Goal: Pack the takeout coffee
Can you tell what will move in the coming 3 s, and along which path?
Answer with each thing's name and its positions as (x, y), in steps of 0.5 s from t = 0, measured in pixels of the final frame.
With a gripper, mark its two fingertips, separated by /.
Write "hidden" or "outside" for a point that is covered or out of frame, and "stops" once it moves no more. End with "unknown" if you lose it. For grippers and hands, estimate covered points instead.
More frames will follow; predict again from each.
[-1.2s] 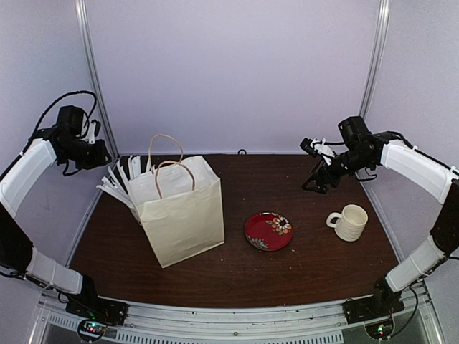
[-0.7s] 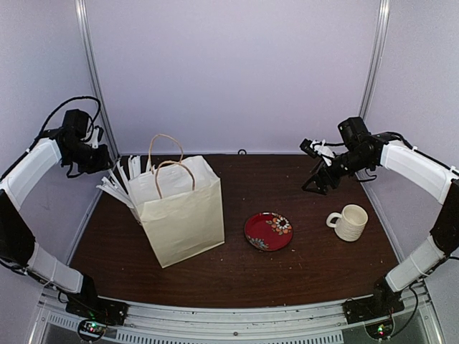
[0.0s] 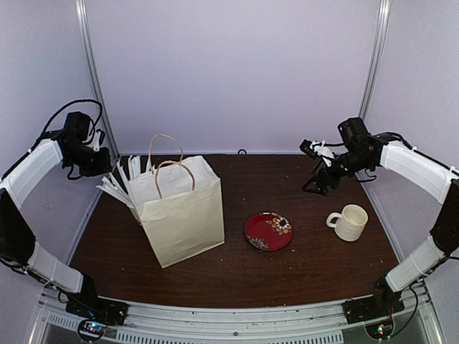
white paper-wrapped straw: (125, 192) (118, 169) (112, 138) (127, 134) (142, 165) hidden hidden
robot's left gripper: (110, 170)/(111, 170) (95, 135)/(95, 135) (86, 111)/(86, 111) (91, 95)/(92, 95) (111, 140)/(111, 140) (153, 175)/(153, 175) (147, 163)/(160, 172)

